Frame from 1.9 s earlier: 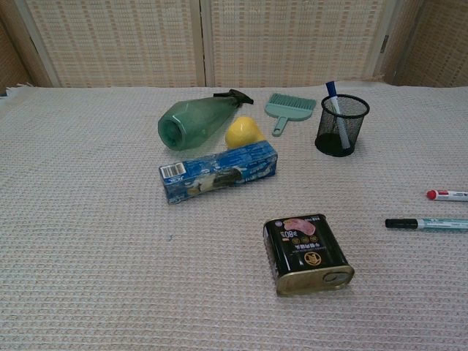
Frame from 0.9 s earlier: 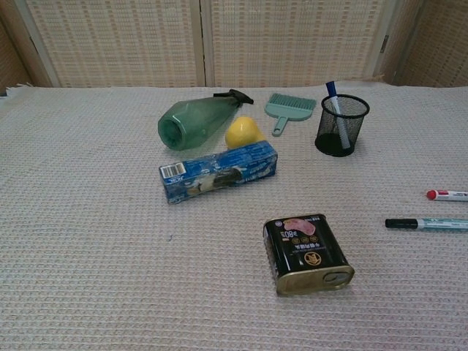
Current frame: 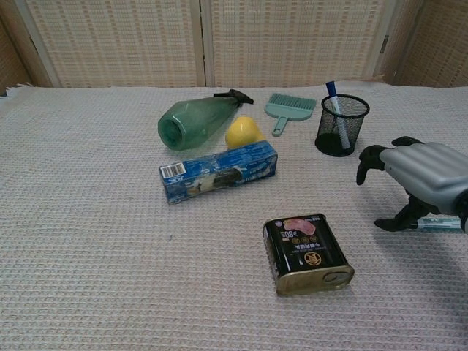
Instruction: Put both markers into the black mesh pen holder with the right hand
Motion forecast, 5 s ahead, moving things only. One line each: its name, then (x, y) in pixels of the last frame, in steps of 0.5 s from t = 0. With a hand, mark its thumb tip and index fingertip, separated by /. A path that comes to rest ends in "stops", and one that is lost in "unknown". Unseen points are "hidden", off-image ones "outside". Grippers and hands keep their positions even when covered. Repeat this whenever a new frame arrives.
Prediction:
green and white marker with black cap: (429, 224) (427, 223) (426, 223) (426, 222) (425, 221) (424, 219) (417, 199) (399, 135) (370, 70) (340, 68) (333, 89)
right robot hand: (376, 223)/(360, 183) (387, 227)/(378, 199) (393, 230)/(388, 209) (393, 228)/(395, 213) (393, 226)/(395, 212) (391, 223)/(394, 209) (383, 201)/(389, 186) (368, 126)/(378, 114) (347, 46)/(359, 39) (323, 39)/(333, 33) (321, 63)/(324, 55)

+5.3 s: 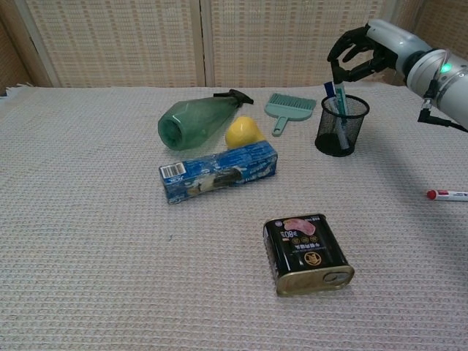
green and white marker with black cap: (340, 94) (340, 116) stops
right robot hand: (336, 73)/(331, 60) (340, 43)/(333, 10) outside outside outside (467, 202)/(454, 176) (461, 193)/(441, 175) (451, 193)/(436, 182) (456, 198)/(437, 184) (450, 200)/(435, 188) (446, 199)/(439, 191)

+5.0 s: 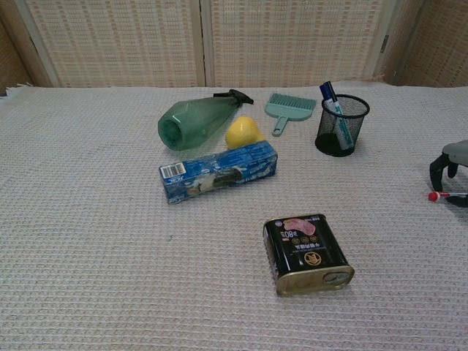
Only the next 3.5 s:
white marker with red cap: (464, 196) (461, 195) (442, 152) (402, 55) (357, 50) (349, 86) (347, 112) (347, 116)
right robot hand: (446, 199)/(439, 191) (443, 197)/(437, 189) (427, 149)/(422, 138) (390, 42)/(386, 27) (350, 33)/(351, 19) (347, 72)/(346, 59) (346, 84)/(343, 58) (381, 55)/(368, 25)

